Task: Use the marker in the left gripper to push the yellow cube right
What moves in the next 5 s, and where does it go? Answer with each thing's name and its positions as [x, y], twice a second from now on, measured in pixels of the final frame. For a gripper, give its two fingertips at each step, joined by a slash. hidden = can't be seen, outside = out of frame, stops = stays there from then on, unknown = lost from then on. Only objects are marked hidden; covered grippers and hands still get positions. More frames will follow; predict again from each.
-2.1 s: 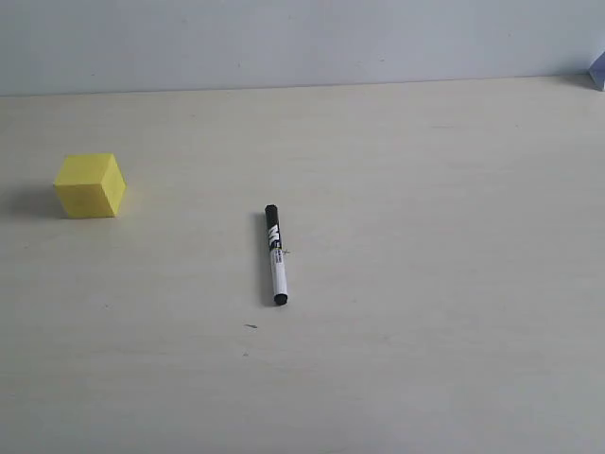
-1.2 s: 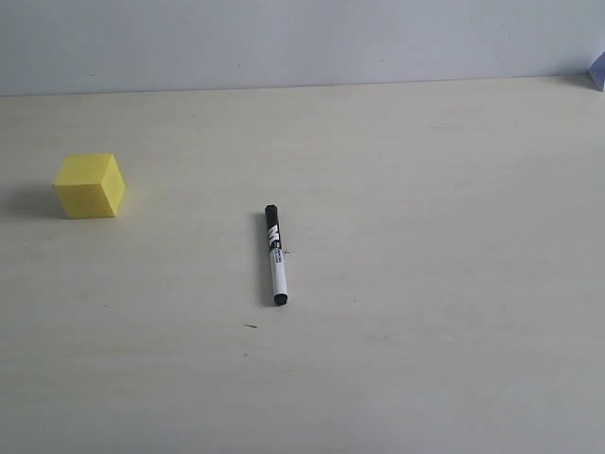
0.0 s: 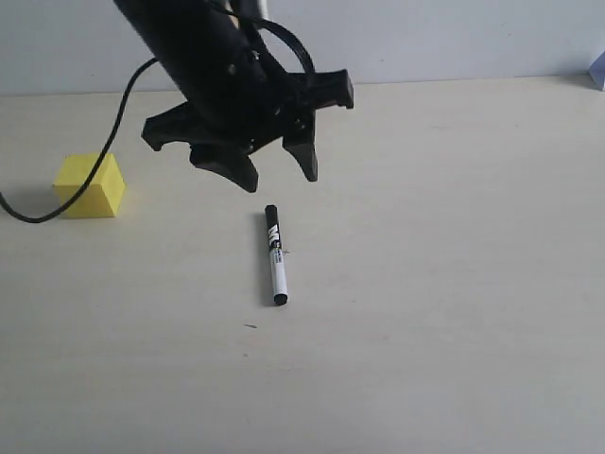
black and white marker: [276, 254] [276, 254] [276, 254] [276, 254] [276, 254] [276, 254] [276, 254] [218, 208] [122, 131] [26, 54] [9, 102]
robot's left gripper: [254, 184]/[315, 174] [264, 240]/[314, 237] [260, 254]/[308, 253] [259, 267]/[305, 266] [259, 267]/[305, 266] [260, 267]/[306, 266] [262, 270]/[307, 268] [273, 273]/[291, 274] [272, 129]/[286, 141] [2, 34]/[4, 51] outside

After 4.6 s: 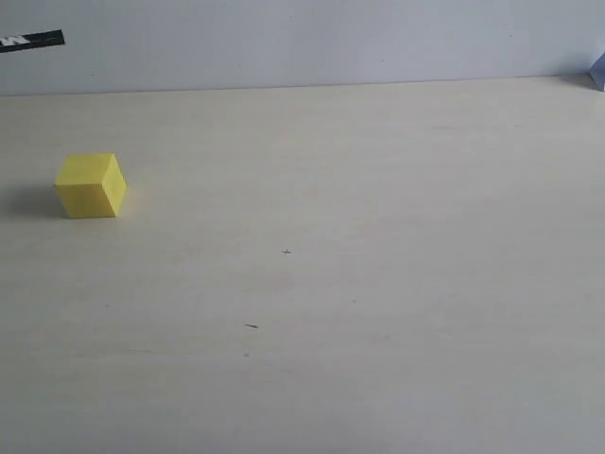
black and white marker: [13, 43] [9, 111] [6, 163] [8, 181] [22, 177] [42, 175] [59, 178] [79, 184] [96, 195] [129, 186] [152, 170]
yellow cube: [90, 185] [90, 185] [90, 185] [90, 185] [106, 186] [132, 186] [150, 186] [176, 185] [189, 183] [216, 175] [239, 167]
robot's left gripper: outside outside outside outside [29, 178]/[22, 190] outside [73, 175]/[64, 186] [49, 176]/[47, 187] [81, 199]/[76, 210] [86, 198]/[83, 209] [116, 172]/[114, 184]

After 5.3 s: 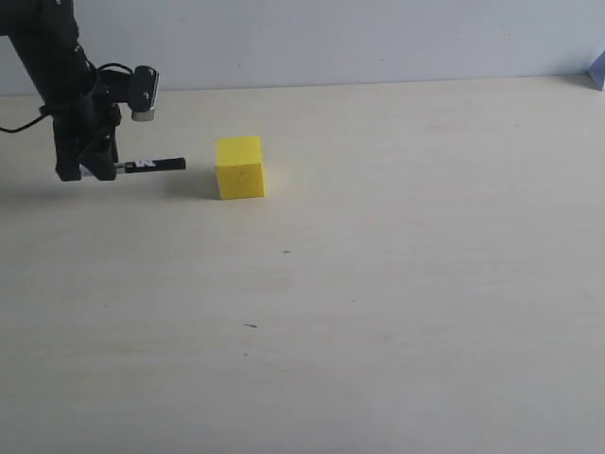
black and white marker: [133, 167] [137, 163] [179, 168] [167, 163] [164, 163] [176, 167] [199, 166] [217, 160] [231, 166] [268, 159] [268, 158]
yellow cube: [239, 167] [239, 167] [257, 167] [277, 166] [281, 166] [281, 166] [296, 165] [319, 165] [319, 165] [371, 169] [382, 169]
robot's left gripper: [111, 168]/[107, 180] [120, 169]/[117, 180] [151, 172]/[147, 183] [149, 165]/[146, 176] [144, 165]/[142, 176] [154, 174]/[152, 185] [218, 162]/[215, 174] [205, 156]/[202, 168] [213, 162]/[210, 174] [277, 161]/[275, 174] [246, 157]/[245, 169]

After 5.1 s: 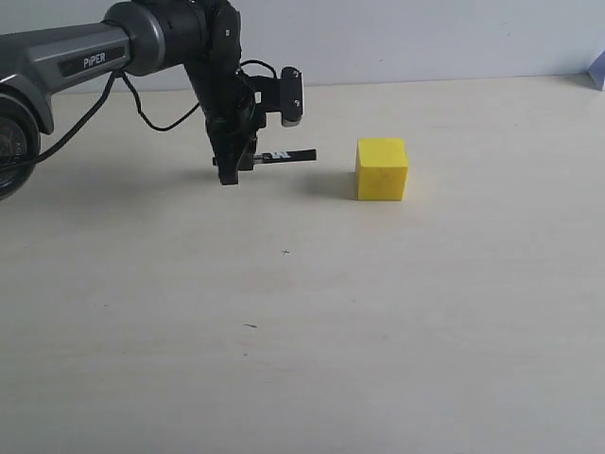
black and white marker: [266, 158] [273, 161] [290, 161] [305, 156] [300, 163] [310, 178] [329, 182] [337, 180] [345, 177] [319, 159] [277, 141]
yellow cube: [382, 169] [382, 169] [384, 169] [405, 171] [424, 172] [424, 172] [425, 172] [429, 172] stops
robot's left gripper: [248, 157]/[247, 169] [255, 149]/[254, 162] [266, 160]/[265, 173] [314, 149]/[314, 163] [284, 167]/[283, 180] [300, 173]/[299, 186] [312, 178]/[312, 191] [323, 180]/[324, 194] [330, 177]/[331, 191] [318, 139]/[320, 155] [260, 144]/[270, 157]

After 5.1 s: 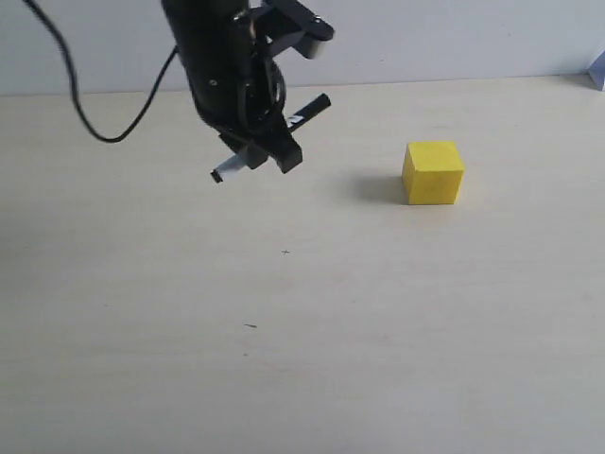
black and white marker: [271, 138] [274, 171] [299, 226] [285, 250] [284, 262] [290, 266] [297, 270] stops
robot's left gripper: [245, 151]/[257, 163] [277, 197]/[297, 198] [297, 254]/[316, 252] [266, 283]/[284, 280] [281, 288]/[299, 284] [283, 291]/[301, 288] [278, 293]/[310, 287] [278, 293]/[310, 287] [279, 293]/[310, 287] [313, 220]/[314, 220] [381, 205]/[382, 206]

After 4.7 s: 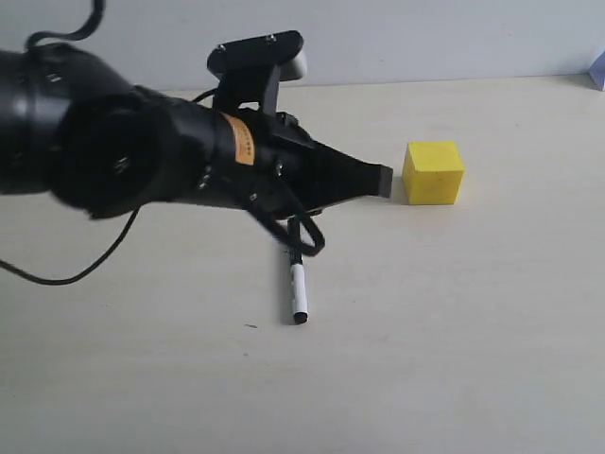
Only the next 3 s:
robot's left gripper: [346, 191]/[346, 191] [397, 220]/[399, 221] [358, 187]/[360, 188] [293, 146]/[294, 147] outside outside outside

